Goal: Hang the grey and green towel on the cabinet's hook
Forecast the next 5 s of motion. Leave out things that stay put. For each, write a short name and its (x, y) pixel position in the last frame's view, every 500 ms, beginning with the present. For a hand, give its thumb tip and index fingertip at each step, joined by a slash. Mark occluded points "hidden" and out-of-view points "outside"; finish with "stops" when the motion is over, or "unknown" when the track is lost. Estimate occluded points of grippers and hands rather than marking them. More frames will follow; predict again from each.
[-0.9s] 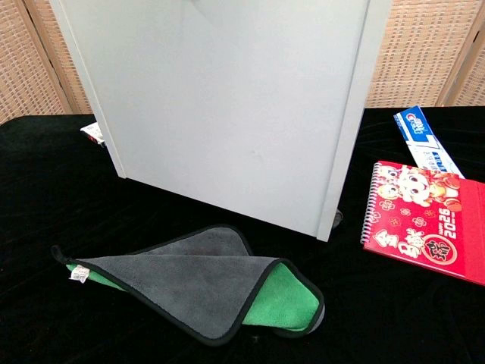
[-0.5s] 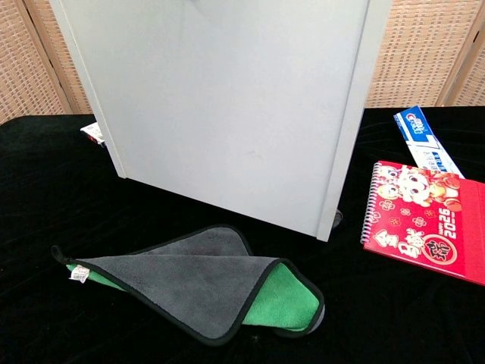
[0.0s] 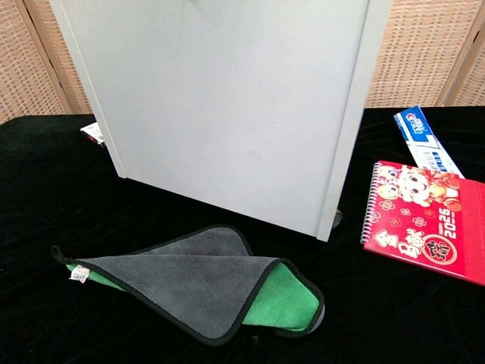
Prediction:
grey and green towel: (214, 281) (214, 281) (214, 281) (215, 280) (216, 277) (202, 254) (151, 192) (183, 190) (221, 199) (227, 190) (232, 181)
silver and black robot hand: outside outside (65, 277)/(88, 234) (99, 282)/(120, 248) (103, 264)/(119, 242) (105, 201)/(120, 185) (107, 83)/(129, 74) (138, 71)/(161, 62) (197, 83)/(221, 77) (209, 73)/(231, 68) (215, 67)/(235, 63)

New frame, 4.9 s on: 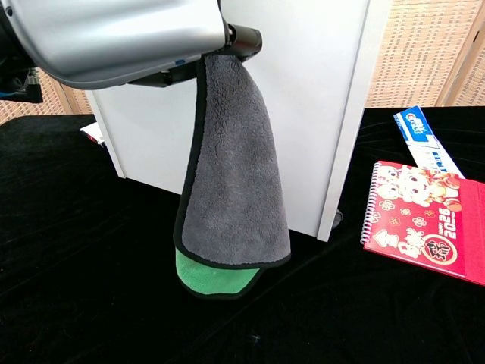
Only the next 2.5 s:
grey and green towel: (231, 181) (235, 182) (218, 190) (199, 193) stops
silver and black robot hand: (214, 67)/(234, 62) (220, 68)/(239, 65) (189, 89)/(242, 72) (145, 116)/(252, 77) (74, 140)/(174, 52) outside

